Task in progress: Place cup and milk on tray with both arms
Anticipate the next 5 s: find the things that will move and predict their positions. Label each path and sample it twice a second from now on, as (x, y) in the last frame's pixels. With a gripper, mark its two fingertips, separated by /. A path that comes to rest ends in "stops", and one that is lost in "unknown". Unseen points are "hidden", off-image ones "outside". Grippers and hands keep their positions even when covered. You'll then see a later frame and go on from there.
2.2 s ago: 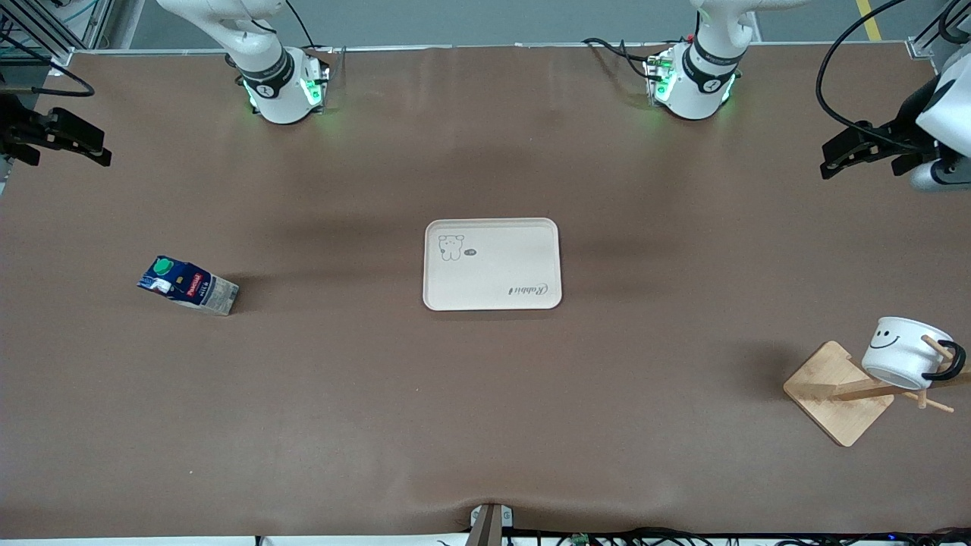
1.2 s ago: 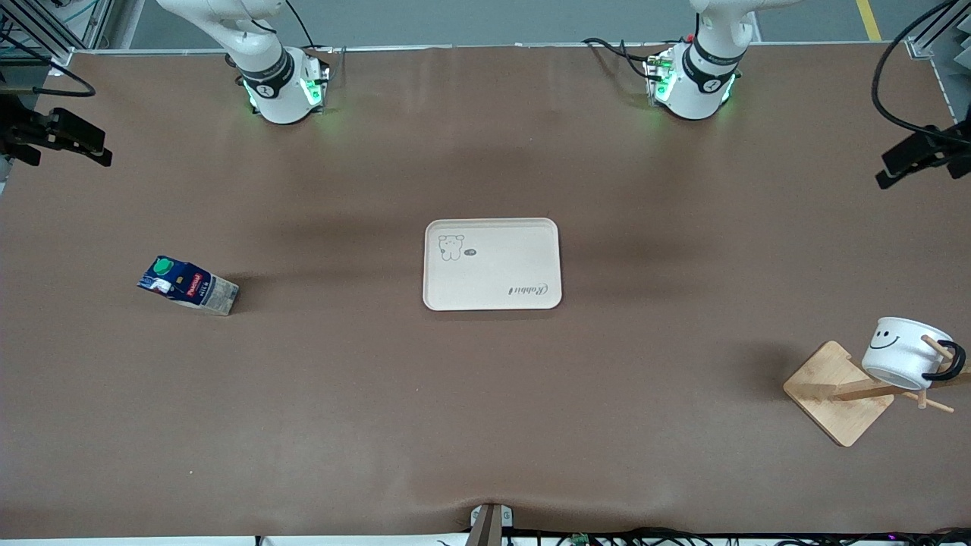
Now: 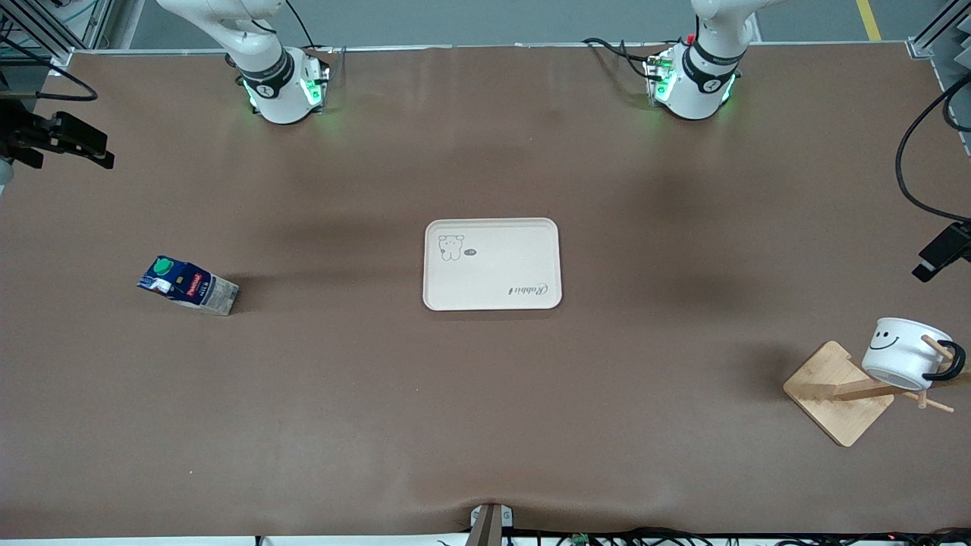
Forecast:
white smiley mug: (909, 352) (909, 352) (909, 352) (909, 353) (911, 357) (909, 351) (906, 342) (899, 326) (860, 302) (772, 282) (664, 263)
robot's left gripper: (922, 277)/(965, 260) (894, 313)/(934, 297) (878, 333)/(918, 318) (881, 340)/(914, 329) (882, 345)/(903, 339) (883, 346)/(887, 345) (880, 345)/(885, 344) (871, 319)/(875, 319) (838, 291)/(842, 291) (747, 269)/(751, 268) (641, 254)/(644, 253)
robot's right gripper: (46, 162)/(111, 163) (47, 163)/(112, 164) (46, 164)/(112, 164) (46, 164)/(111, 164) (48, 168)/(113, 168) (49, 169)/(114, 169) (50, 169)/(115, 169) (53, 170)/(118, 170) (59, 171)/(124, 169) (58, 173)/(122, 173) (66, 185)/(128, 185)

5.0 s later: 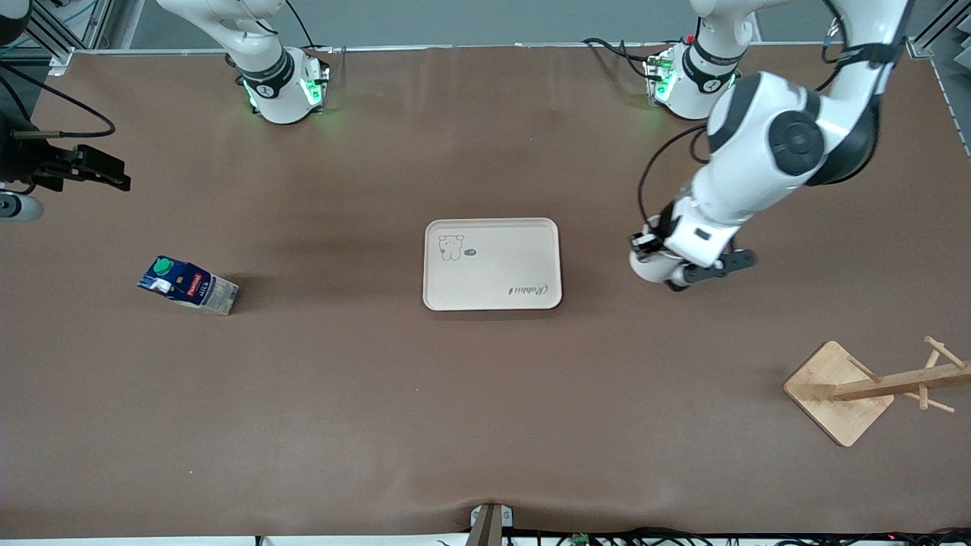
white smiley mug: (660, 262) (599, 253) hidden hidden hidden hidden (532, 244) stops
robot's left gripper: (637, 253)/(641, 252) (561, 244)/(565, 242) (523, 243)/(526, 242) (514, 247)/(517, 245) (512, 253)/(522, 248) (516, 272)/(552, 253) (608, 283)/(653, 262) (731, 280)/(785, 265) (825, 248)/(887, 236) (854, 232)/(918, 222) (858, 227)/(924, 219)
robot's right gripper: (66, 186)/(128, 185) (71, 198)/(130, 198) (81, 211)/(130, 216) (88, 217)/(135, 223) (101, 251)/(142, 261) (118, 242)/(154, 260) (126, 253)/(161, 272) (141, 257)/(175, 275) (152, 264)/(185, 281) (156, 265)/(189, 280) (161, 268)/(184, 279)

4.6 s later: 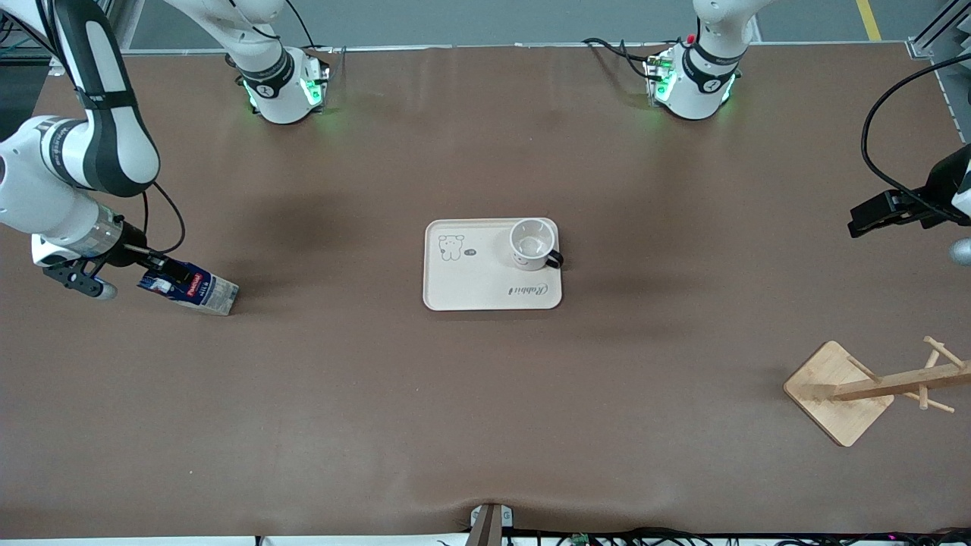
blue milk carton: (190, 285) (191, 287) (190, 290) (237, 287) (284, 284) (338, 280) (428, 265) (452, 261) (462, 253) stops
robot's left gripper: (854, 230)/(919, 222) (859, 227)/(926, 220) (851, 211)/(924, 208) (840, 186)/(909, 183) (836, 183)/(903, 180) (836, 183)/(903, 180) (842, 183)/(908, 180) (841, 184)/(907, 180) (836, 185)/(900, 181) (833, 185)/(898, 181) (821, 184)/(884, 183)
robot's right gripper: (157, 265)/(189, 280) (162, 269)/(183, 278) (162, 272)/(180, 280) (164, 259)/(185, 266) (206, 258)/(231, 264) (315, 266)/(342, 266) (406, 252)/(432, 252) (440, 252)/(464, 250) (446, 241)/(470, 240) (447, 239)/(471, 239) (440, 234)/(481, 234)

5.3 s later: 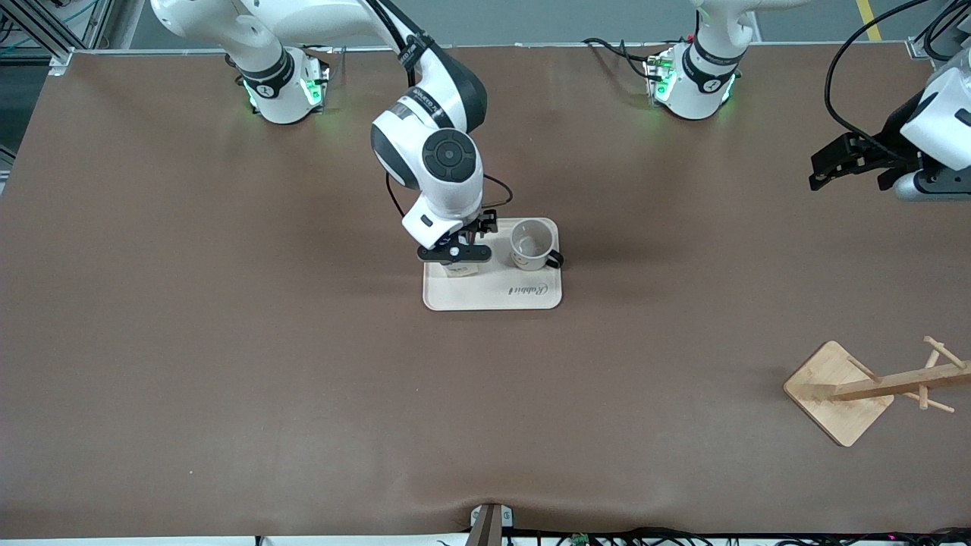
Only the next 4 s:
robot's right gripper: (437, 234)/(480, 234) (416, 238)/(462, 237) (390, 245)/(439, 243) (309, 264)/(364, 270) (195, 247)/(252, 259) (97, 213)/(155, 224) (58, 177)/(117, 185) stops

